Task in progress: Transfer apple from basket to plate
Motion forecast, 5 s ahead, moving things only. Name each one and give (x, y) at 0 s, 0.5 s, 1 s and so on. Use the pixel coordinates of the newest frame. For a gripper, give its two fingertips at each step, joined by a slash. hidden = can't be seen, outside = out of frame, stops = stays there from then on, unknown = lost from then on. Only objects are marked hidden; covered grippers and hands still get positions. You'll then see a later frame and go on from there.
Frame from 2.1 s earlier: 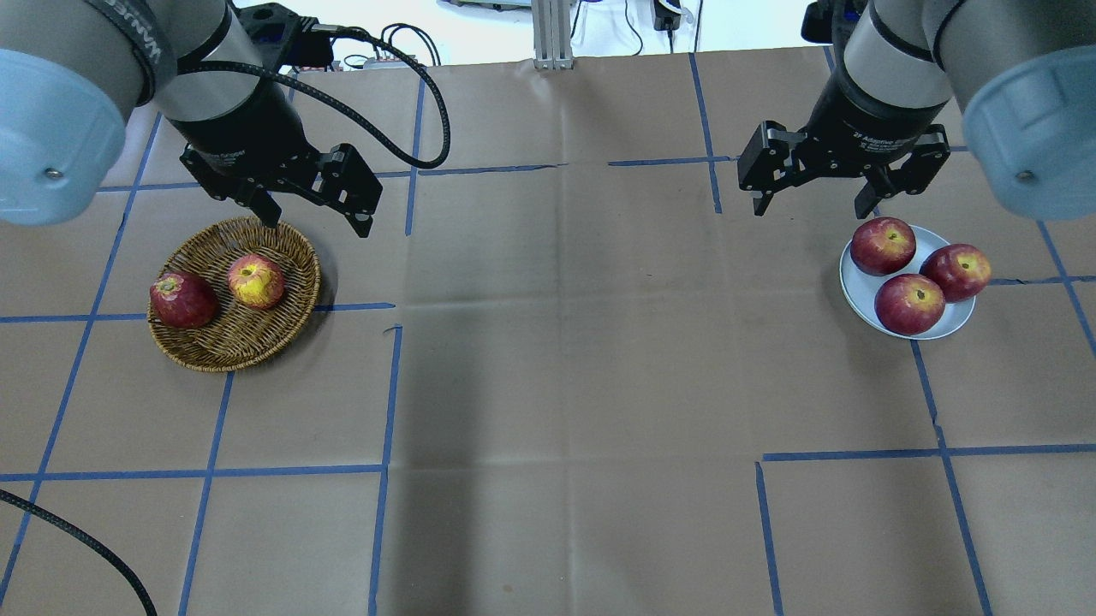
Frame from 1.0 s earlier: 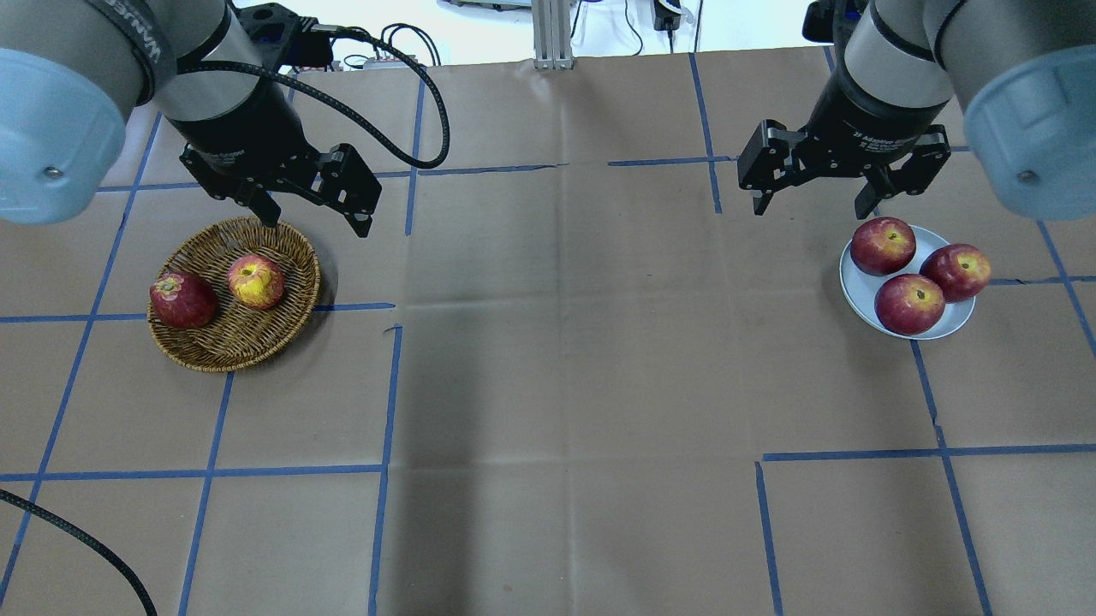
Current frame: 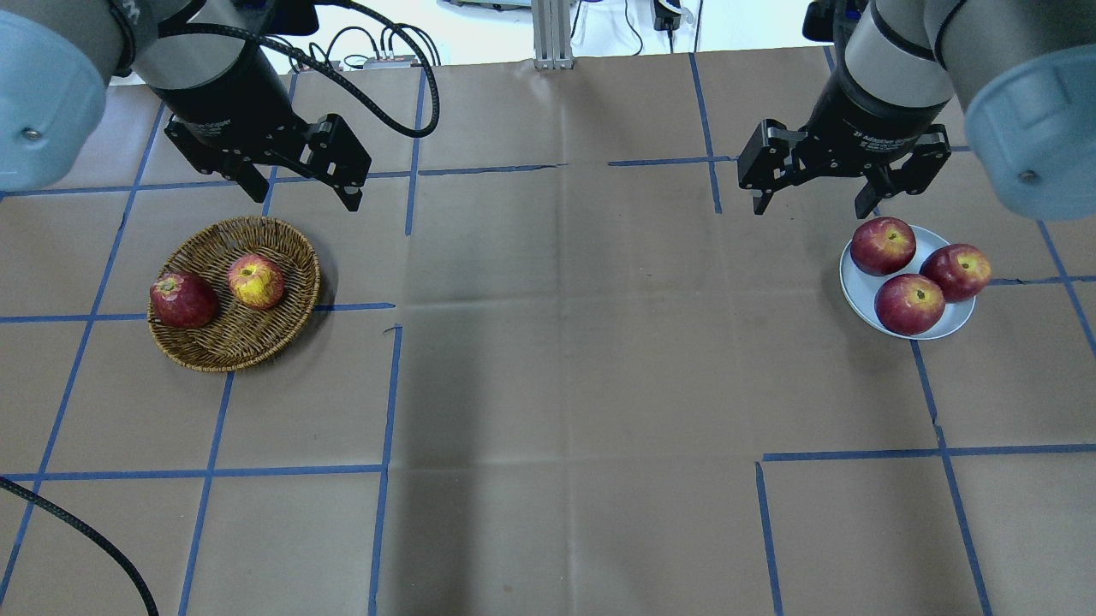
red-yellow apple: (255, 281) (255, 281) (255, 281) (255, 281) (255, 281) (255, 281) (254, 282) (253, 283) (251, 283) (254, 275) (316, 235)
robot's left gripper: (268, 196)/(353, 203) (271, 195)/(356, 202) (287, 229)/(367, 235) (263, 265)/(329, 278) (217, 261)/(271, 285) (205, 258)/(256, 282) (217, 256)/(266, 279) (231, 269)/(277, 290) (239, 277)/(283, 297) (249, 276)/(278, 289) (308, 233)/(341, 244)

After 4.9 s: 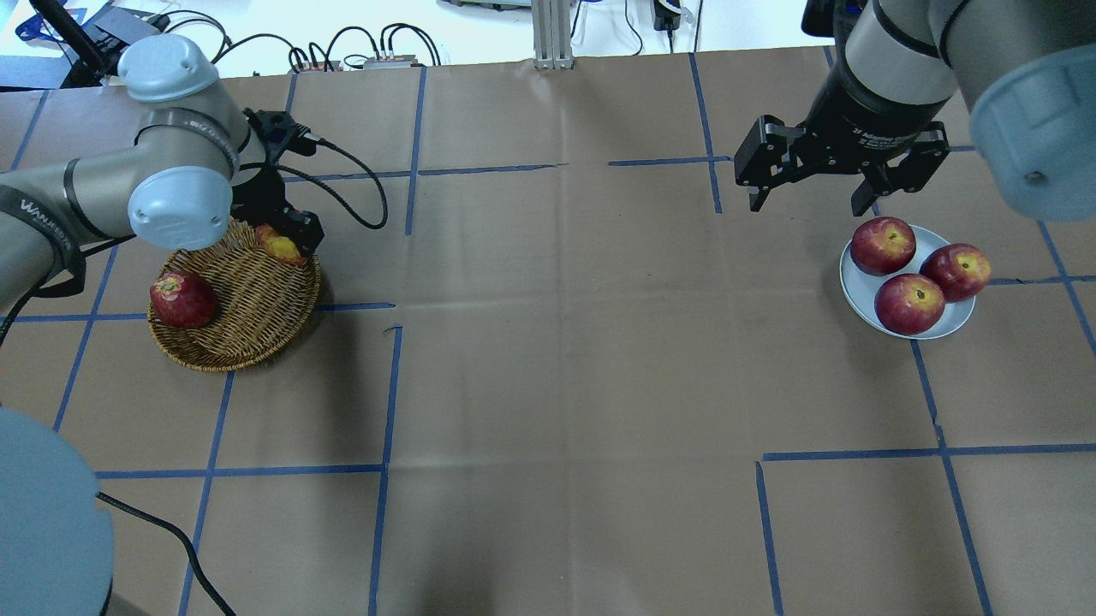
red-yellow apple: (281, 240) (426, 226) (532, 247) (547, 270) (557, 283) stops
robot's left gripper: (281, 240)/(311, 252) (416, 226)/(452, 233) (526, 251)/(561, 258) (538, 276)/(572, 283) (538, 284)/(572, 291) (542, 288)/(575, 294) (544, 286)/(578, 292) (539, 282)/(586, 290) (526, 259)/(586, 269) (414, 229)/(489, 236) (273, 231)/(360, 236)

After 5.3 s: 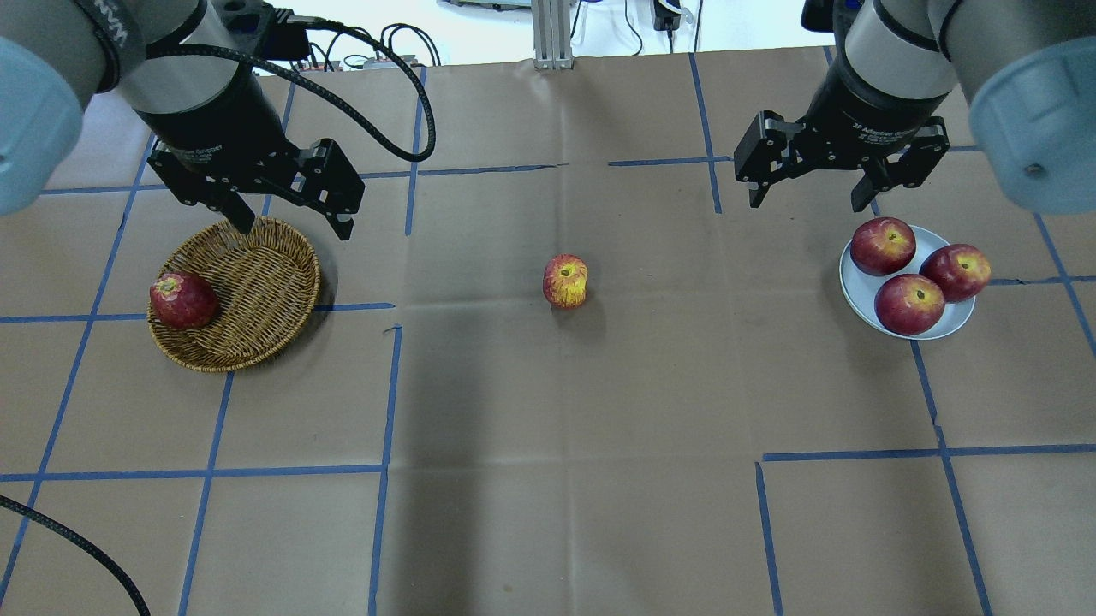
red-yellow apple: (565, 281) (565, 281) (565, 281) (565, 281) (565, 281) (565, 281) (568, 283) (629, 242) (706, 189) (800, 145) (927, 183)
robot's left gripper: (255, 227)/(345, 231) (258, 231)/(347, 235) (258, 232)/(348, 237) (259, 242)/(349, 246) (260, 248)/(349, 252) (264, 249)/(352, 254) (265, 251)/(353, 256) stops
robot's right gripper: (757, 198)/(850, 203) (709, 166)/(800, 168) (570, 162)/(650, 165) (537, 197)/(606, 200) (544, 231)/(607, 234) (540, 265)/(599, 266) (543, 284)/(600, 285) (549, 259)/(583, 260) (583, 201)/(621, 201) (776, 149)/(817, 144) (933, 190)/(970, 183)

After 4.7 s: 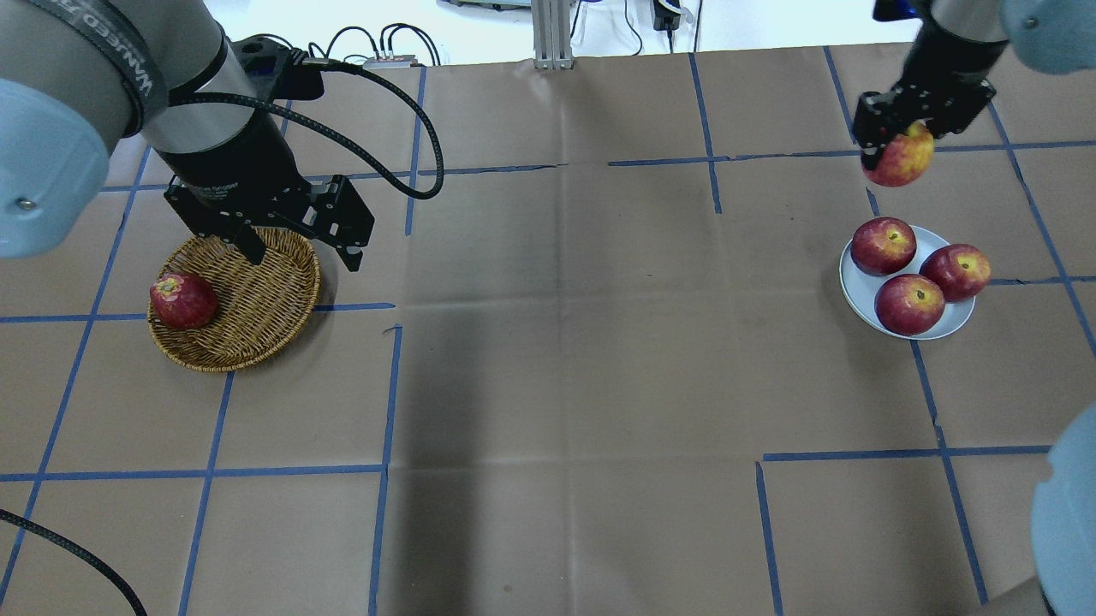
red-yellow apple: (899, 154) (951, 209) (954, 230) (943, 250) stops
robot's right gripper: (869, 162)/(909, 156) (937, 216)/(971, 209) (927, 236)/(961, 229) (917, 256)/(950, 249) (916, 258)/(950, 250) (927, 236)/(989, 221) (940, 193)/(1012, 176) (850, 190)/(936, 177) (749, 222)/(839, 206) stops

